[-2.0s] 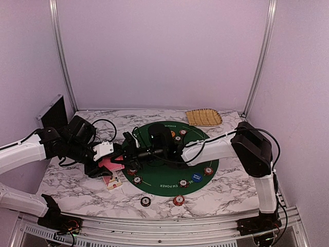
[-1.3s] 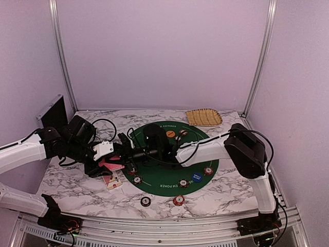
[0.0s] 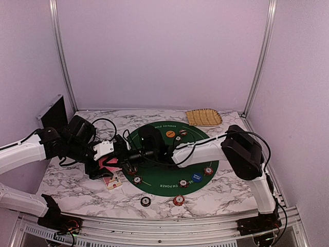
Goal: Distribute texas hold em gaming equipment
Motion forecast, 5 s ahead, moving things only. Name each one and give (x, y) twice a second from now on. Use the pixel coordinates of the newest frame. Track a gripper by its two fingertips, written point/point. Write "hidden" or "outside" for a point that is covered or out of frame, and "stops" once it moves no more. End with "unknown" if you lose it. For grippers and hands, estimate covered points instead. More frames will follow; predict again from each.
red-backed playing card: (110, 163) (110, 163) (110, 163) (110, 163) (111, 163) (112, 163) (114, 162) (116, 162) (123, 156) (137, 142) (139, 144)
robot's left gripper: (109, 156)/(112, 175) (109, 159)/(111, 173) (108, 159)/(111, 174) (108, 160)/(110, 174) (108, 160)/(110, 175) (108, 162)/(110, 176) (107, 163)/(109, 177) (106, 164)/(109, 178) stops
robot's right gripper: (104, 165)/(105, 166) (102, 162)/(107, 167) (105, 164)/(111, 169) (107, 162)/(113, 166) (109, 161)/(115, 166) (114, 160)/(119, 164) (117, 161)/(119, 163) (121, 159)/(122, 160) (129, 154)/(129, 154) (142, 140)/(142, 140) (141, 142)/(141, 142)

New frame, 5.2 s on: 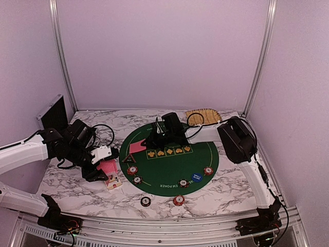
robot's right gripper: (142, 145)/(142, 145) (140, 145)/(140, 145) (137, 148)/(141, 151) (137, 145)/(148, 151) (142, 146)/(155, 153) (127, 153)/(137, 162) (116, 158)/(125, 167) (105, 162)/(114, 171) (100, 164)/(107, 172) (104, 163)/(110, 170) (110, 161)/(114, 166)

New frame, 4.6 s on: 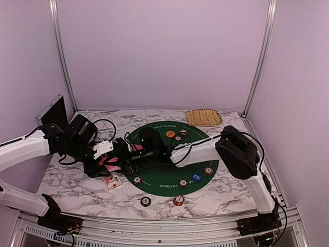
red-backed playing card: (109, 162) (112, 161) (117, 160) (126, 158) (144, 148) (170, 143) (187, 139) (187, 141) (187, 141) hidden (187, 141)
robot's right gripper: (105, 163)/(110, 169) (111, 160)/(115, 165) (116, 159)/(118, 161) (122, 159)/(123, 160) (144, 143)/(144, 144) (184, 128)/(184, 128) (187, 138)/(188, 139) (189, 133)/(195, 138) (192, 130)/(202, 136) (164, 139)/(176, 147) (128, 161)/(139, 170)

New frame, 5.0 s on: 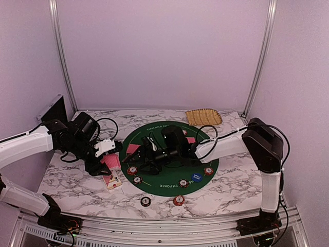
red-backed playing card: (110, 161) (111, 160) (111, 160) (111, 160) (111, 160) (112, 160) (115, 160) (121, 159) (126, 158) (125, 158) (123, 158)
robot's right gripper: (128, 161)/(138, 170) (117, 157)/(125, 167) (110, 157)/(117, 167) (102, 157)/(108, 166) (101, 161)/(107, 169) (107, 161)/(112, 168) (112, 160)/(116, 165) (119, 158)/(121, 161) (125, 157)/(126, 158) (121, 158)/(122, 159) (121, 157)/(122, 159)

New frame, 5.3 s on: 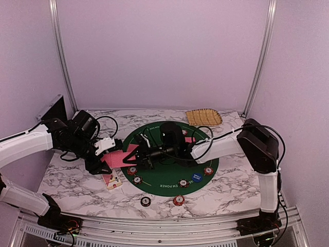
red-backed playing card: (124, 159) (126, 155) (127, 157) (126, 159) (125, 161) (126, 161) (128, 160) (136, 160) (157, 165) (168, 171) (172, 175)
robot's right gripper: (124, 161)/(126, 163) (126, 155)/(127, 156) (129, 158)/(129, 159) (126, 162)/(127, 164) (126, 164)/(128, 166) (129, 165)/(130, 166) (132, 165)/(132, 165) (136, 161)/(136, 161) (161, 166)/(161, 166) (171, 174)/(171, 174) (177, 179)/(177, 179)

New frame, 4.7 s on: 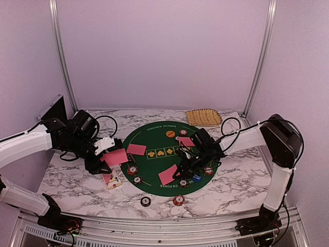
red-backed playing card: (169, 174) (174, 175) stops
robot's right gripper: (174, 177)/(174, 177) (180, 178)/(180, 178) (180, 174)/(185, 176) (179, 165)/(190, 167) (169, 151)/(184, 157) (136, 152)/(146, 161) (116, 156)/(126, 166) (111, 158)/(121, 169) (110, 157)/(117, 167) (114, 160)/(119, 167) (119, 157)/(123, 163)

